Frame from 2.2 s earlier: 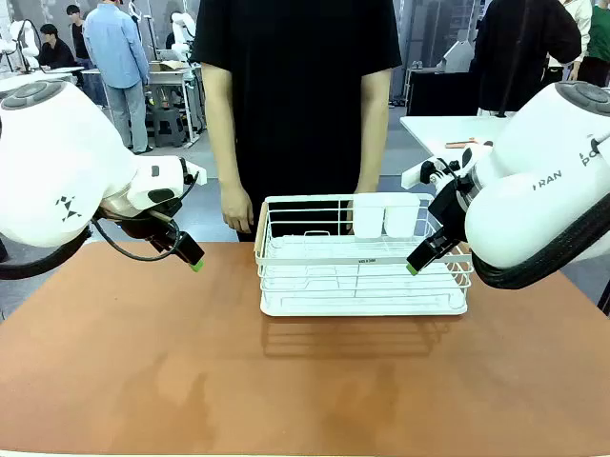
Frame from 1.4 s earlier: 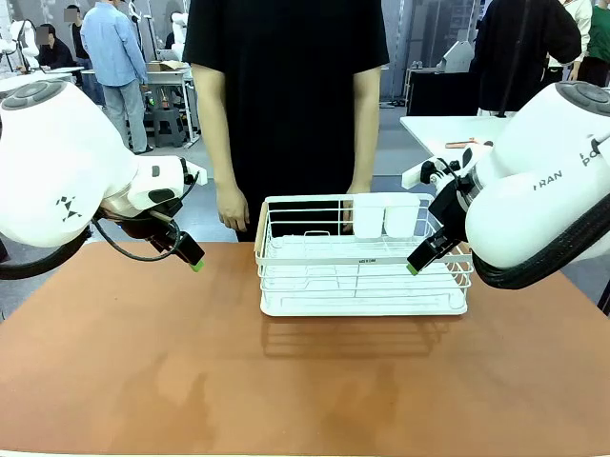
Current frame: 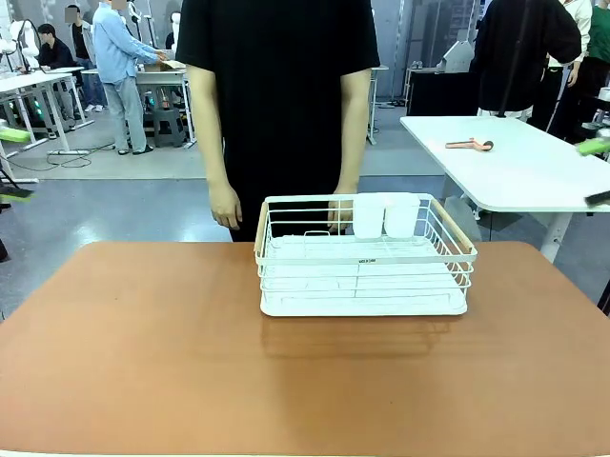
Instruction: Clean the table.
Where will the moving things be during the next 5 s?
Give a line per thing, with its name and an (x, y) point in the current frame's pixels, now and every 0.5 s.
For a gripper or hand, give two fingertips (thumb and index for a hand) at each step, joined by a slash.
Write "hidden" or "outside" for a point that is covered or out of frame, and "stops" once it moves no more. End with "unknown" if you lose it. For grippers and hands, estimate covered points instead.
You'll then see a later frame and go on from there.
pink lint roller: (471, 145) (471, 145) (471, 145) (471, 145) (471, 145) (474, 135) (398, 137) (278, 155) (163, 176) (120, 186) (121, 188)
hand on the left: (240, 221)/(237, 228) (240, 223)/(236, 231) (248, 229)/(244, 238) (275, 228)/(268, 236) (319, 208)/(311, 214) (348, 187)/(341, 194) (346, 157)/(346, 166) (271, 152)/(270, 166) (158, 170)/(146, 186) (116, 179)/(99, 195) (118, 180)/(101, 197)
hand on the right: (330, 224)/(333, 231) (331, 221)/(335, 229) (340, 206)/(345, 213) (388, 169)/(395, 173) (447, 141)/(457, 142) (455, 130)/(464, 131) (391, 122)/(397, 129) (352, 146)/(357, 155) (363, 184)/(368, 193) (372, 202)/(376, 211) (377, 207)/(382, 217)
robot's left gripper: (39, 147)/(44, 198) outside outside/(5, 198) stops
robot's right gripper: (574, 195)/(567, 149) outside stops

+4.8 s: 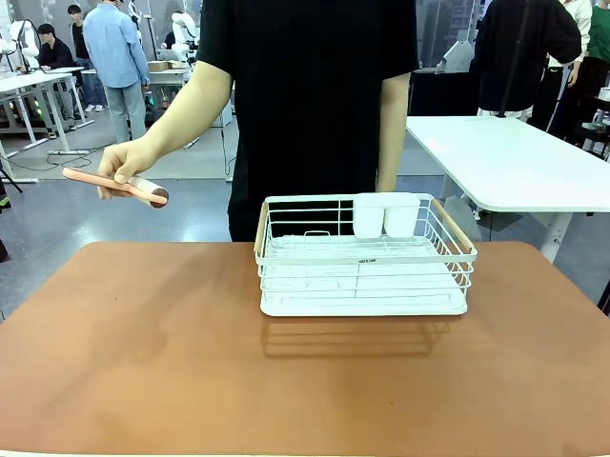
hand on the left: (119, 180)/(102, 195) (116, 181)/(99, 199) (113, 184)/(97, 202) (111, 184)/(97, 198) (111, 184)/(98, 199) (112, 183)/(100, 198) (112, 182)/(101, 197) (114, 183)/(103, 198) (116, 184)/(106, 200) (112, 183)/(112, 208) (127, 188)/(136, 218)
hand on the right: (376, 205)/(381, 214) (372, 213)/(376, 222) (347, 222)/(353, 230) (361, 210)/(365, 219) (362, 210)/(366, 220) (362, 210)/(367, 220) (362, 210)/(367, 220) (363, 210)/(368, 220) (364, 210)/(369, 220) (364, 210)/(369, 220) (376, 211)/(382, 221)
robot's left gripper: outside/(4, 199) outside/(4, 199) (17, 154)/(5, 202) (60, 179)/(29, 220) (81, 168)/(55, 210) (89, 155)/(68, 200) (90, 154)/(70, 199) (97, 163)/(84, 194) (98, 175)/(93, 185) stops

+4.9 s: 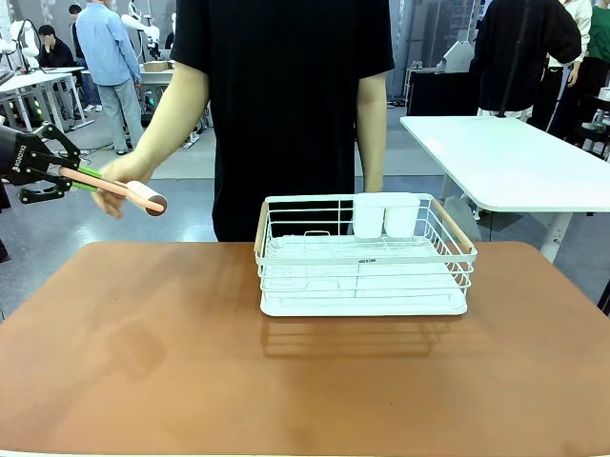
pink lint roller: (120, 191) (120, 191) (120, 191) (120, 191) (120, 191) (122, 193) (147, 198) (181, 205) (188, 210) (196, 216) (264, 241)
white wire dish rack: (364, 256) (364, 256) (363, 255) (356, 231) (339, 193) (319, 166) (298, 160) (278, 150) (284, 148) (293, 149) (297, 152)
hand on the left: (107, 181)/(116, 214) (210, 216)/(214, 235) (257, 230)/(254, 251) (249, 213)/(246, 236) (241, 177)/(242, 197) (234, 149)/(238, 166) (220, 146)/(227, 161) (206, 140)/(216, 153) (214, 136)/(224, 151) (221, 138)/(230, 153) (224, 139)/(233, 155)
hand on the right: (364, 210)/(369, 220) (426, 215)/(435, 225) (444, 216)/(444, 233) (434, 197)/(425, 215) (422, 171)/(411, 189) (406, 152)/(396, 169) (375, 146)/(366, 162) (349, 139)/(339, 152) (360, 134)/(350, 148) (367, 136)/(357, 150) (370, 138)/(360, 153)
robot's left gripper: (98, 177)/(94, 187) (98, 177)/(94, 187) (98, 177)/(94, 187) (98, 177)/(94, 188) (98, 177)/(94, 188) (98, 177)/(94, 188) (125, 173)/(118, 181) (172, 191)/(165, 196) (174, 192)/(167, 198) (176, 193)/(170, 199) (250, 224)/(244, 229)

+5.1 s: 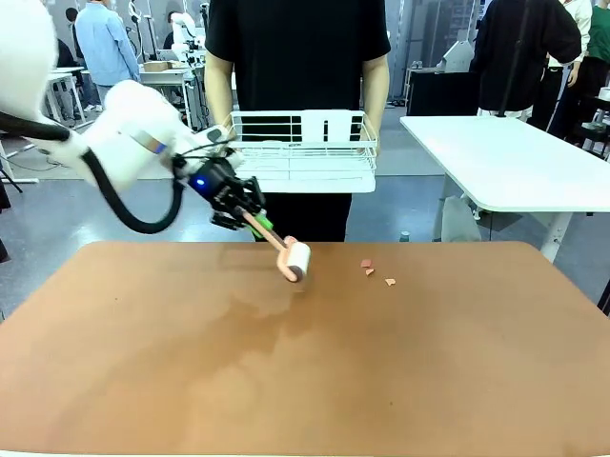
pink lint roller: (280, 248) (320, 253) (322, 256) (324, 259) (352, 261) (395, 264) (399, 259) (350, 232) (301, 205) (229, 181) (96, 187)
white wire dish rack: (297, 152) (297, 151) (296, 152) (295, 152) (295, 153) (295, 153) (294, 153) (286, 154) (278, 155) (270, 156) (264, 156)
hand on the left: (225, 139)/(234, 155) (225, 139)/(234, 155) (224, 139)/(232, 155) (222, 138)/(231, 155) (222, 138)/(231, 155) (222, 138)/(231, 155) (221, 138)/(229, 156) (214, 139)/(221, 157) (206, 140)/(214, 159) (199, 141)/(206, 160) (192, 141)/(200, 161)
hand on the right: (371, 139)/(360, 154) (370, 139)/(360, 153) (368, 139)/(359, 153) (367, 138)/(358, 153) (367, 138)/(358, 153) (367, 138)/(357, 154) (366, 139)/(356, 154) (359, 139)/(350, 156) (352, 140)/(344, 157) (346, 140)/(338, 158) (340, 142)/(332, 160)
robot's left gripper: (266, 228)/(260, 234) (309, 235)/(303, 240) (310, 238)/(304, 243) (311, 243)/(305, 248) (337, 245)/(330, 251) (384, 253)/(378, 258) (394, 252)/(388, 258) (401, 211)/(394, 218) (377, 178)/(370, 185) (222, 145)/(212, 146) (85, 169)/(72, 171)

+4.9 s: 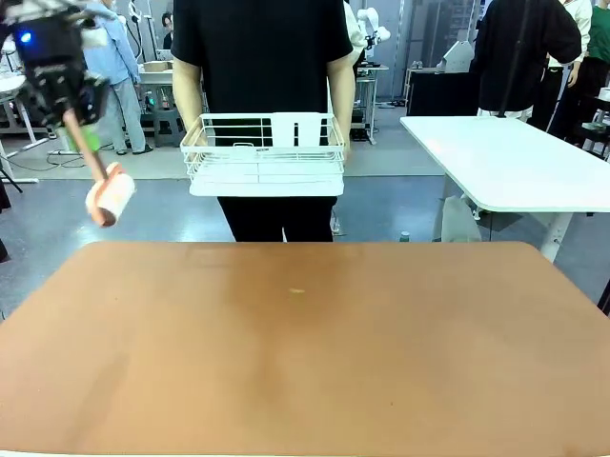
pink lint roller: (100, 176) (82, 232) (84, 236) (85, 237) (85, 237) (85, 237) (85, 237) (88, 235) (105, 223) (119, 221) (125, 237)
white wire dish rack: (265, 156) (261, 156) (271, 167) (286, 207) (291, 249) (291, 260) stops
hand on the left: (193, 141)/(200, 161) (190, 141)/(197, 161) (201, 145)/(208, 164) (208, 178)/(208, 197) (203, 197)/(190, 209) (211, 204)/(203, 218) (238, 202)/(233, 212) (257, 216)/(253, 229) (256, 218)/(253, 230) (249, 220)/(247, 231) (240, 221)/(237, 232)
hand on the right: (340, 142)/(333, 160) (337, 142)/(331, 161) (351, 156)/(348, 178) (374, 189)/(375, 212) (392, 224)/(396, 249) (395, 231)/(400, 254) (389, 220)/(392, 232) (382, 221)/(385, 233) (369, 223)/(371, 234) (359, 224)/(362, 234) (354, 222)/(359, 232)
robot's left gripper: (95, 151)/(83, 152) (71, 210)/(58, 211) (74, 214)/(61, 216) (74, 213)/(61, 215) (74, 213)/(61, 215) (74, 213)/(61, 215) (74, 213)/(61, 215) (74, 213)/(61, 214) (86, 205)/(75, 212) (110, 194)/(106, 202) (118, 229)/(115, 237)

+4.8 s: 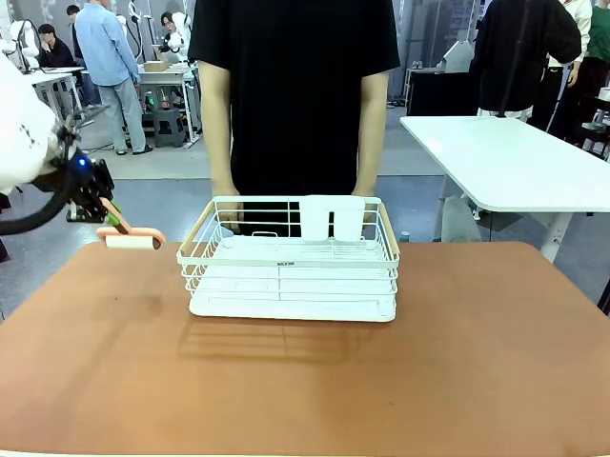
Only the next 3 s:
pink lint roller: (126, 229) (125, 248) (124, 266) (123, 280) (122, 293) stops
robot's left gripper: (117, 216)/(114, 224) (119, 243)/(115, 251) (119, 246)/(108, 268) (114, 242)/(101, 268) (90, 234)/(60, 268) (88, 228)/(56, 262) (89, 230)/(57, 264)

